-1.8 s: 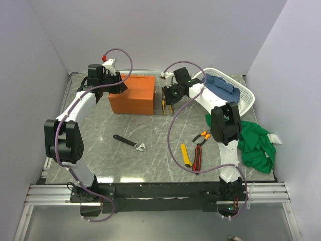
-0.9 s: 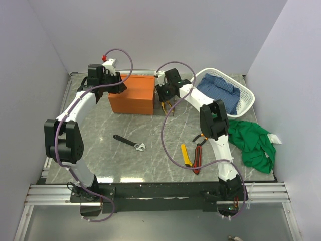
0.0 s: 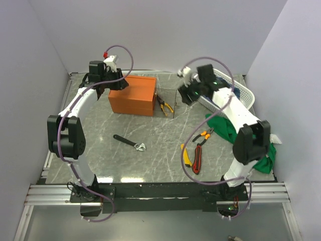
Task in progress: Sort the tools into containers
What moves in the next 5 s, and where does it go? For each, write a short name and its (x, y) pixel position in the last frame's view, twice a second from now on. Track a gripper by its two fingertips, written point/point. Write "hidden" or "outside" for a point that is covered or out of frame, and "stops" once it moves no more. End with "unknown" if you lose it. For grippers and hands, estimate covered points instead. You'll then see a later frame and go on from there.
orange and black pliers: (203, 137) (203, 137) (200, 132) (198, 127) (183, 91) (169, 90) (164, 97) (163, 99) (163, 100) (163, 101) (163, 103)
robot's left gripper: (124, 84)/(128, 84) (124, 89)/(128, 90) stops
robot's right gripper: (183, 102)/(189, 95) (201, 136)/(200, 126) (207, 141)/(201, 131) (201, 134)/(199, 129) (182, 93)/(184, 89) (165, 94)/(169, 94) (165, 96)/(171, 96) (175, 96)/(180, 93) (166, 96)/(171, 94) (163, 95)/(169, 94) (164, 102)/(165, 101)

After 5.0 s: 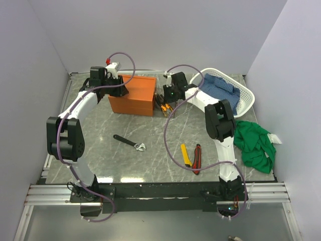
yellow utility knife: (186, 155) (186, 155) (186, 155) (185, 152) (180, 137) (175, 121) (170, 106) (169, 101) stops
robot's left gripper: (124, 91)/(128, 92) (125, 91)/(129, 92) (124, 91)/(129, 91) (126, 84)/(130, 84) (125, 76)/(129, 75) (119, 68)/(124, 68) (107, 72)/(112, 72) (97, 73)/(102, 72) (101, 70)/(106, 69) (102, 71)/(106, 70) (102, 73)/(106, 71)
robot's right gripper: (164, 102)/(165, 102) (167, 94)/(174, 91) (180, 143)/(190, 139) (177, 159)/(187, 154) (186, 161)/(187, 160) (181, 136)/(181, 136) (167, 93)/(167, 93) (165, 102)/(172, 97) (189, 123)/(198, 116) (190, 146)/(202, 142) (190, 156)/(201, 155)

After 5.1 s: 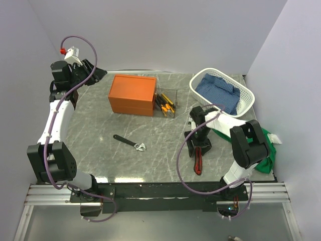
yellow-handled pliers: (165, 105) (165, 105) (165, 105) (165, 105) (165, 105) (165, 105) (165, 105) (165, 105) (161, 105) (155, 105) hidden
orange and black pliers: (164, 104) (164, 104) (164, 104) (164, 104) (164, 104) (163, 104) (162, 104) (162, 104) (159, 104) (154, 104) hidden
yellow utility knife: (169, 100) (169, 100) (169, 100) (169, 100) (169, 100) (169, 100) (169, 100) (169, 100) (165, 100) (159, 100) hidden
red and black utility knife: (198, 160) (182, 128) (166, 103) (169, 99) (171, 98) (169, 101) (168, 102) (168, 102) (164, 102) (157, 102) hidden
clear plastic drawer: (166, 103) (166, 103) (166, 103) (166, 103) (166, 103) (166, 103) (166, 103) (166, 103) (161, 103) (153, 102) (148, 102)
robot's left gripper: (102, 73)/(106, 71) (102, 73)/(106, 71) (98, 73)/(103, 72) (94, 78)/(99, 76) (94, 78)/(99, 76) (95, 79)/(100, 77) (113, 75)/(113, 75) (97, 78)/(97, 78) (107, 91)/(107, 91) (111, 96)/(111, 96) (112, 97)/(112, 97)
robot's right gripper: (190, 156)/(201, 155) (188, 137)/(192, 136) (163, 97)/(168, 96) (165, 96)/(170, 94) (167, 88)/(172, 86) (161, 101)/(169, 96) (191, 87)/(192, 87) (186, 94)/(186, 94) (177, 103)/(177, 103) (162, 105)/(162, 105) (155, 106)/(155, 106)

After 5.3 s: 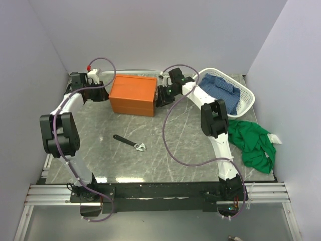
adjustable wrench: (130, 143) (130, 143) (130, 143) (130, 143) (126, 146) (125, 150) (127, 148) (130, 131) (131, 99) (131, 83) (135, 88)
robot's left gripper: (107, 97)/(110, 97) (94, 108)/(98, 107) (105, 127)/(107, 125) (103, 126)/(106, 124) (105, 132)/(108, 130) (105, 133)/(110, 129) (112, 135)/(116, 131) (111, 131)/(114, 129) (91, 103)/(98, 102) (90, 103)/(97, 100) (93, 100)/(101, 97)
robot's right gripper: (157, 107)/(160, 106) (169, 122)/(175, 119) (145, 141)/(151, 136) (144, 149)/(150, 145) (141, 147)/(144, 144) (141, 149)/(141, 149) (148, 144)/(148, 144) (149, 133)/(149, 133) (152, 96)/(152, 96) (149, 88)/(149, 88) (151, 86)/(159, 80)

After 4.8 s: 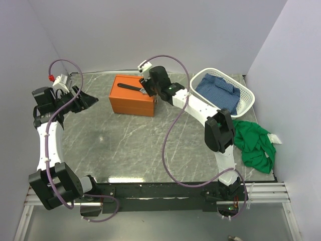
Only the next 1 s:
robot's left gripper: (90, 102)/(97, 99) (100, 99)/(112, 98) (96, 105)/(110, 101)
robot's right gripper: (147, 89)/(153, 84) (166, 94)/(181, 84) (197, 113)/(213, 104)

